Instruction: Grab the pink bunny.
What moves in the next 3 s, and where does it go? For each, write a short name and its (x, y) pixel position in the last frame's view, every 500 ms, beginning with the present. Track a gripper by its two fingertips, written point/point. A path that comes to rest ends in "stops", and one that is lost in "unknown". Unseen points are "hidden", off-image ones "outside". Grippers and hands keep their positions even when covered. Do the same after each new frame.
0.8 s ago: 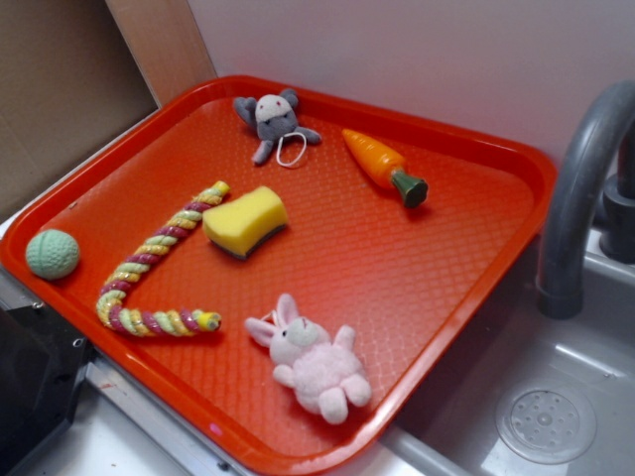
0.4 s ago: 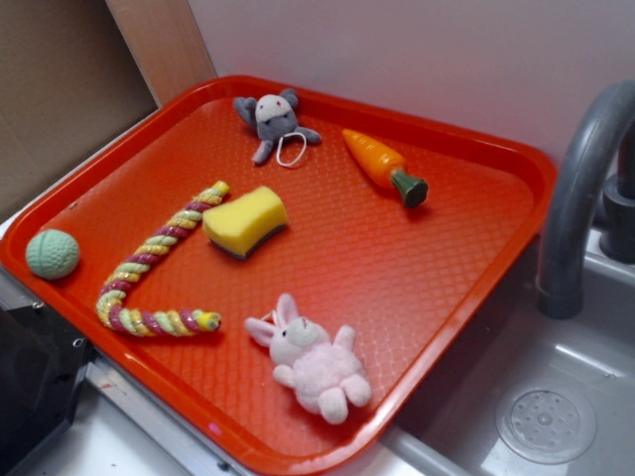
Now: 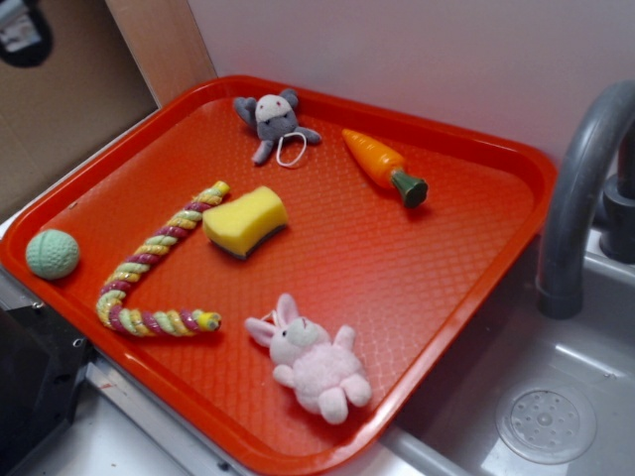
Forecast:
pink plush bunny: (315, 361) (315, 361) (316, 360) (318, 358) (320, 356) (317, 333) (287, 228)
robot's right gripper: (34, 9)/(46, 47) (230, 121)/(192, 199) (320, 256)/(246, 336) (331, 311)/(260, 385) (329, 318)/(267, 390) (308, 333)/(276, 376) (293, 281)/(281, 324)

